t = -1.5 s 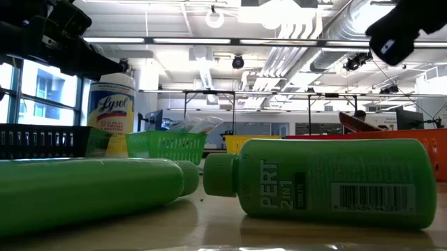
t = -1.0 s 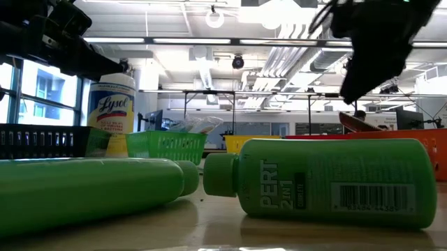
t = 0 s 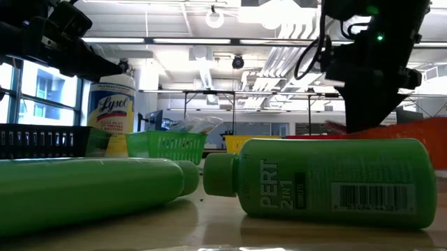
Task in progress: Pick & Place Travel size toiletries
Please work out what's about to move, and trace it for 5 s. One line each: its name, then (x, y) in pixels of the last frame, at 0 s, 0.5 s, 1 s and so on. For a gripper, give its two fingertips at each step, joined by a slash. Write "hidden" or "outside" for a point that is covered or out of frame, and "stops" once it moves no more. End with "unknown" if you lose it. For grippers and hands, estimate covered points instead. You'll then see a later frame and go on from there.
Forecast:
brown comb: (355, 133) (352, 122) (349, 112) hidden hidden hidden hidden hidden hidden hidden (321, 34)
robot's right gripper: (353, 137)/(365, 133) (357, 137)/(359, 136) (349, 107)/(349, 107) (337, 54)/(337, 54) outside outside outside outside outside outside (320, 26)/(320, 26)

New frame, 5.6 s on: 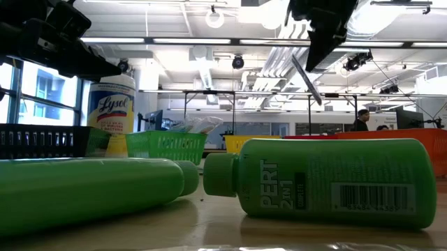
robot's left gripper: (119, 73)/(119, 73) (119, 72)/(119, 72) (119, 72)/(119, 72) (119, 73)/(119, 73) (119, 74)/(119, 74) (121, 70)/(121, 70) (120, 79)/(120, 79) (119, 83)/(119, 83) (119, 86)/(119, 86) (115, 80)/(115, 80) (114, 78)/(114, 78)
robot's right gripper: (308, 71)/(308, 71) (315, 87)/(315, 87) (318, 110)/(318, 110) (317, 130)/(317, 130) outside outside outside (340, 15)/(340, 15) (324, 41)/(324, 42) (330, 22)/(329, 22) (353, 28)/(353, 28)

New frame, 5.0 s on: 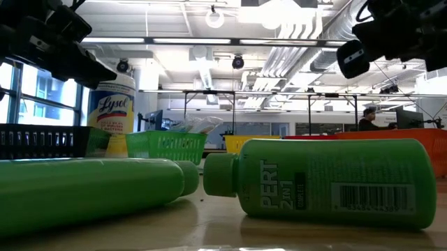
robot's left gripper: (114, 78)/(114, 78) (113, 79)/(113, 79) (111, 82)/(111, 82) (112, 81)/(112, 81) (112, 81)/(112, 81) (112, 80)/(112, 80) (111, 80)/(111, 80) (109, 78)/(109, 78) (110, 73)/(110, 73) (108, 41)/(108, 41) (89, 17)/(85, 16)
robot's right gripper: (353, 28)/(353, 28) (355, 30)/(355, 30) (371, 22)/(370, 22) (363, 27)/(363, 27) (400, 4)/(400, 4) (396, 24)/(396, 24) (392, 42)/(392, 42) (390, 42)/(390, 42) (392, 36)/(392, 36) (399, 30)/(399, 30) (402, 29)/(402, 29)

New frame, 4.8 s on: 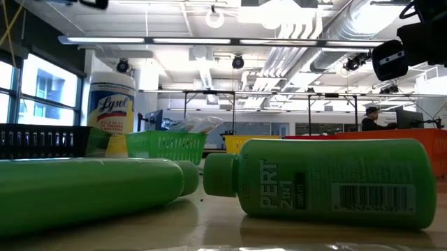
robot's left gripper: (83, 6)/(83, 6) (66, 37)/(24, 38) outside outside outside outside outside outside outside (91, 0)/(91, 0) (113, 21)/(113, 21)
robot's right gripper: (402, 29)/(401, 29) (407, 29)/(407, 29) (406, 31)/(406, 31) (390, 35)/(390, 35) (390, 34)/(390, 34) (390, 30)/(390, 31) (390, 31)/(390, 31) (391, 30)/(391, 30) (392, 28)/(392, 28) (393, 25)/(393, 25) (393, 21)/(393, 21)

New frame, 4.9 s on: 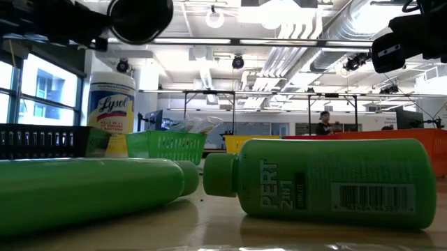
round black mirror in plastic wrap: (140, 14) (148, 6) (183, 2) (221, 0) (229, 0) (230, 0) (232, 0) (233, 0) hidden hidden hidden
robot's left gripper: (113, 24)/(113, 24) (121, 15)/(121, 15) outside outside outside outside outside outside outside (132, 22)/(129, 19) (126, 49)/(126, 49)
robot's right gripper: (393, 21)/(393, 21) (389, 24)/(389, 24) (356, 8)/(352, 11) outside outside outside outside outside outside outside outside

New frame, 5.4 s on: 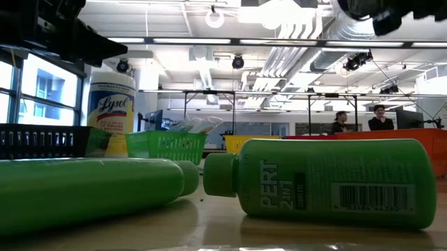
round black mirror in plastic wrap: (362, 2) (357, 36) (361, 55) (364, 74) (378, 98) (394, 124) (398, 130) hidden hidden hidden hidden
robot's left gripper: (126, 50)/(126, 50) (126, 50)/(126, 50) (127, 54)/(127, 54) (127, 56)/(127, 56) (127, 59)/(126, 59) (126, 61)/(126, 61) (126, 63)/(125, 63) (126, 63)/(126, 63) (126, 63)/(125, 63) (124, 67)/(124, 67) (125, 64)/(125, 64)
robot's right gripper: outside (374, 25)/(371, 27) (375, 43)/(372, 45) (374, 69)/(373, 71) (379, 88)/(379, 91) (398, 116)/(398, 118) (400, 117)/(401, 126) (400, 96)/(402, 113) (364, 60)/(362, 74) outside (359, 20)/(359, 20)

